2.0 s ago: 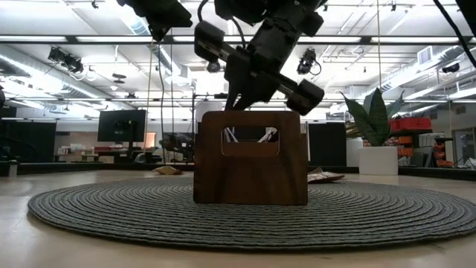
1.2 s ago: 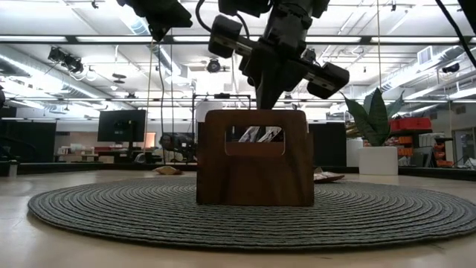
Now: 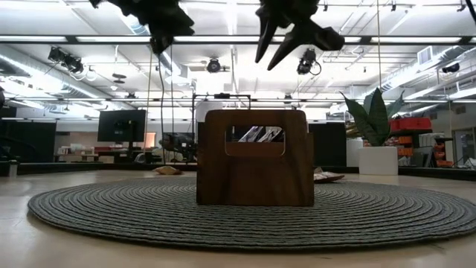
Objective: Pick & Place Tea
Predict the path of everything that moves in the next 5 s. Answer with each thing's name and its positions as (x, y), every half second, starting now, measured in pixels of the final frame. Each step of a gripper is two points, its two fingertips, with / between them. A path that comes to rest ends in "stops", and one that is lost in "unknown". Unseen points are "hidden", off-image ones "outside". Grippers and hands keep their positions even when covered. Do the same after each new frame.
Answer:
robot's left gripper: (193, 34)/(192, 25) (216, 61)/(219, 49) (217, 80)/(222, 67) (228, 97)/(233, 84) (239, 134)/(245, 121) (241, 149)/(250, 139) (243, 156)/(253, 146) (242, 158)/(252, 149) (255, 130)/(257, 128) (249, 136)/(249, 136) (258, 142)/(258, 142)
robot's right gripper: (257, 62)/(268, 69) (283, 67)/(303, 73) outside/(276, 19) outside outside/(324, 17) (326, 2)/(327, 27) (327, 9)/(329, 34) (327, 15)/(330, 39) (328, 19)/(331, 43) (330, 27)/(334, 50) (330, 30)/(335, 53)

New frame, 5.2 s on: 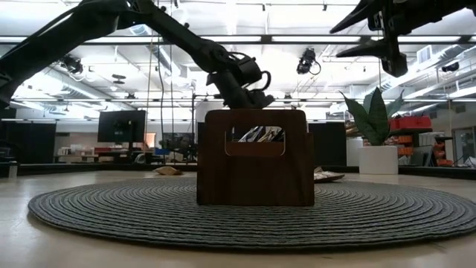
robot's left gripper: (262, 139)/(262, 139) (269, 140)/(269, 140) (263, 102)/(263, 102) (264, 51)/(264, 50) outside outside (230, 8)/(230, 7) (189, 13)/(190, 11) (172, 9)/outside (165, 8)/outside (165, 8)/outside
robot's right gripper: (330, 33)/(336, 55) (332, 37)/(338, 59) (329, 46)/(336, 66) (314, 75)/(322, 92) (307, 80)/(316, 96) (309, 83)/(317, 99) (297, 109)/(307, 124) (274, 134)/(285, 146) (267, 150)/(279, 160) (270, 157)/(282, 167) (272, 156)/(283, 164)

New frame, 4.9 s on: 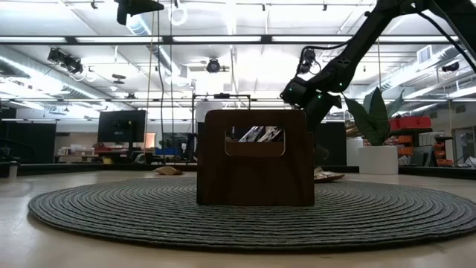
robot's right gripper: (272, 155)/(283, 164) (270, 155)/(280, 163) (261, 158)/(271, 166) (262, 159)/(267, 163) (265, 163)/(265, 163) (269, 171)/(269, 171) (293, 171)/(293, 171) (296, 157)/(298, 157) (302, 164)/(318, 166) (293, 149)/(311, 156) (298, 158)/(316, 167)

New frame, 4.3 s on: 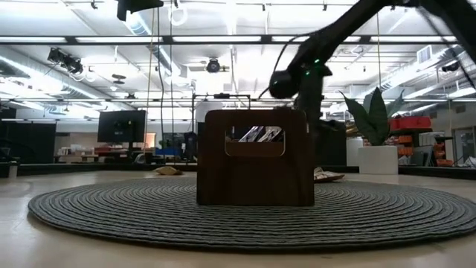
dark tea packet: hidden hidden hidden hidden hidden hidden (282, 127) (276, 84) (261, 41) (255, 27) (252, 21)
robot's left gripper: (164, 5)/outside (165, 5)/outside (164, 5)/outside (164, 5)/outside (164, 7)/outside (164, 9)/outside (170, 20)/(174, 4) (183, 34)/(188, 13) (214, 38)/(218, 15) (242, 32)/(243, 8) (243, 28)/(245, 5)
robot's right gripper: (295, 153)/(313, 156) (293, 153)/(311, 164) (297, 160)/(314, 170) (293, 164)/(306, 172) (302, 171)/(302, 171) (299, 155)/(299, 155) (298, 119)/(298, 119) (292, 74)/(292, 74) (280, 32)/(280, 32) (276, 23)/(276, 23) (269, 17)/(269, 17)

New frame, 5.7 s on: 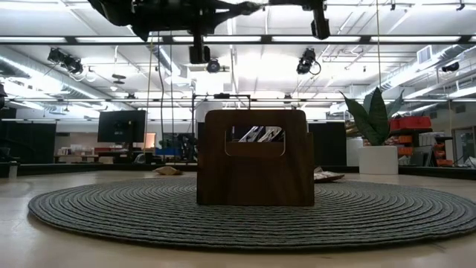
dark tea packet: (251, 7) (246, 3) (242, 0) (238, 0) (242, 1) (259, 8) (267, 20) (265, 46) (261, 75) (257, 104) (251, 122)
robot's left gripper: (240, 11)/(240, 9) outside (226, 6)/(226, 4) (224, 3)/(224, 1) (227, 7)/(226, 0) (230, 40)/(230, 32) (203, 27)/(204, 21) outside outside stops
robot's right gripper: (270, 4)/(270, 4) outside outside/(255, 10) outside/(246, 7) outside outside (283, 11)/(283, 11) (269, 31)/(269, 31) (263, 59)/(263, 59) (266, 92)/(266, 92) (261, 108)/(261, 108)

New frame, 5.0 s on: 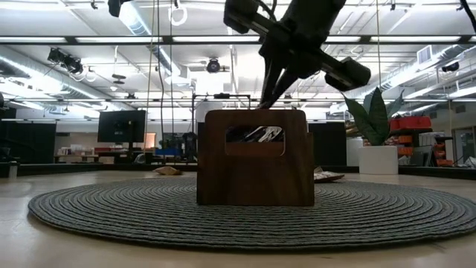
dark tea packet: (251, 122) (254, 122) (270, 100) (300, 92) (307, 119) (286, 128) (266, 117) (265, 119) (271, 132) (268, 145) (266, 151)
robot's right gripper: (261, 108)/(261, 108) (267, 109)/(267, 109) (266, 90)/(266, 90) (330, 65)/(330, 65) (332, 96)/(332, 96) (289, 107)/(289, 107) (266, 100)/(266, 100) (281, 105)/(281, 105) (272, 109)/(272, 109) (267, 120)/(267, 120) (260, 129)/(262, 129)

